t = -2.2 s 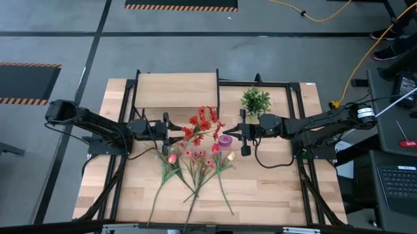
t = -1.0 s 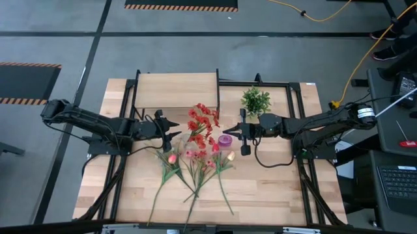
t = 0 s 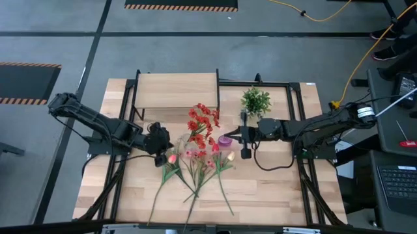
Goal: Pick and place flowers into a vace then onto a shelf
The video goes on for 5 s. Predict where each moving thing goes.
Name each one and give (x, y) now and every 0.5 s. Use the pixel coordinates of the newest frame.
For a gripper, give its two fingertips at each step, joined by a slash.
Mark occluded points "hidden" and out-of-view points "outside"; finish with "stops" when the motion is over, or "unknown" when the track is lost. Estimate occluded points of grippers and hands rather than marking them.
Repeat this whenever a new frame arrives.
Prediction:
pink tulip: (164, 181) (164, 181) (164, 181) (164, 181) (164, 181) (164, 181) (164, 181) (164, 182) (166, 183) (162, 178) (166, 168)
robot's left gripper: (173, 146)/(173, 146) (169, 158)/(169, 158) (165, 166)/(165, 166) (161, 172)/(163, 173) (157, 174)/(162, 179) (159, 182)/(164, 187) (159, 182)/(164, 186) (160, 184)/(164, 188) (162, 186)/(162, 187) (161, 182)/(161, 182) (166, 169)/(166, 169)

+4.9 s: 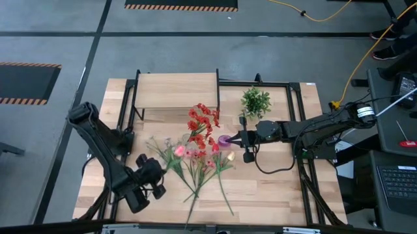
pink tulip: (166, 169) (167, 163) (171, 159) (184, 161) (198, 163) (185, 149) (169, 137) (172, 129) (181, 128) stops
robot's left gripper: (166, 171)/(166, 171) (166, 166)/(167, 166) (170, 161)/(170, 161) (181, 162)/(181, 162) (200, 167)/(200, 167) (189, 151)/(189, 151) (178, 136)/(178, 136) (181, 128)/(181, 128) (186, 132)/(186, 132) (189, 130)/(189, 130) (188, 129)/(189, 130)

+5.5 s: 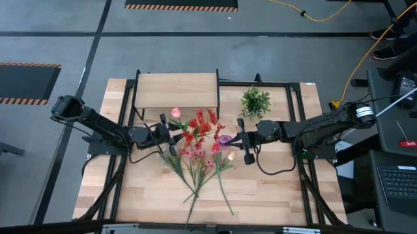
pink tulip: (182, 124) (178, 124) (175, 126) (172, 128) stops
robot's left gripper: (187, 126)/(189, 132) (184, 126)/(187, 132) (181, 125)/(185, 132) (174, 126)/(178, 134) (171, 130)/(174, 137) (170, 139)/(173, 147) (173, 150)/(173, 155) (175, 158)/(175, 159) (180, 162)/(180, 162) (180, 159)/(180, 160) (181, 158)/(181, 158)
robot's right gripper: (224, 145)/(224, 145) (225, 145)/(225, 145) (225, 145)/(225, 145) (225, 145)/(225, 145) (225, 145)/(225, 145) (225, 145)/(225, 145) (225, 145)/(225, 145) (224, 143)/(224, 143) (228, 153)/(228, 153) (230, 157)/(230, 157) (231, 156)/(231, 156)

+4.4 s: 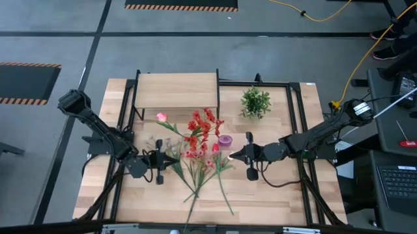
robot's right gripper: (230, 157)/(230, 157) (230, 156)/(230, 156) (228, 161)/(228, 161) (220, 169)/(220, 167) (223, 171)/(223, 165) (225, 170)/(225, 164) (222, 172)/(220, 166) (220, 175)/(220, 170) (219, 176)/(221, 171) stops

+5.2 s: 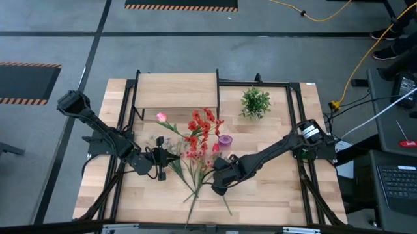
red tulip: (219, 174) (217, 174) (216, 174) (215, 175) (215, 175) (215, 174) (218, 172) (225, 169) (234, 161) (239, 160) (241, 164)
small pink flower sprig: (197, 175) (197, 175) (196, 175) (195, 175) (195, 175) (195, 175) (196, 175) (201, 175) (206, 168) (213, 166) (214, 168)
cream tulip: (215, 174) (214, 174) (213, 174) (212, 175) (212, 175) (212, 174) (213, 173) (220, 170) stops
robot's right gripper: (218, 177)/(220, 174) (216, 178)/(218, 175) (216, 178)/(218, 175) (214, 180)/(218, 174) (212, 179)/(217, 173) (215, 178)/(220, 173) (220, 175)/(222, 173) (229, 170)/(229, 169) (236, 162)/(236, 162) (235, 161)/(235, 161) (242, 167)/(242, 167)

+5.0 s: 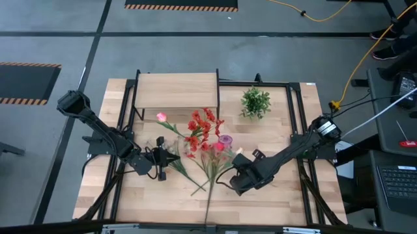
red tulip: (241, 164) (253, 169) (262, 161) (256, 154) (252, 152) (249, 153) (251, 150) (256, 151) (256, 147) (255, 142) (253, 137)
small pink flower sprig: (214, 168) (220, 168) (231, 164) (232, 159) (230, 156) stops
robot's right gripper: (242, 167)/(242, 167) (257, 170)/(257, 170) (264, 162)/(264, 162) (257, 154)/(257, 154) (251, 149)/(251, 149) (248, 150)/(248, 150) (251, 147)/(251, 147) (256, 148)/(256, 148) (264, 148)/(264, 148) (255, 141)/(255, 141) (253, 137)/(253, 137)

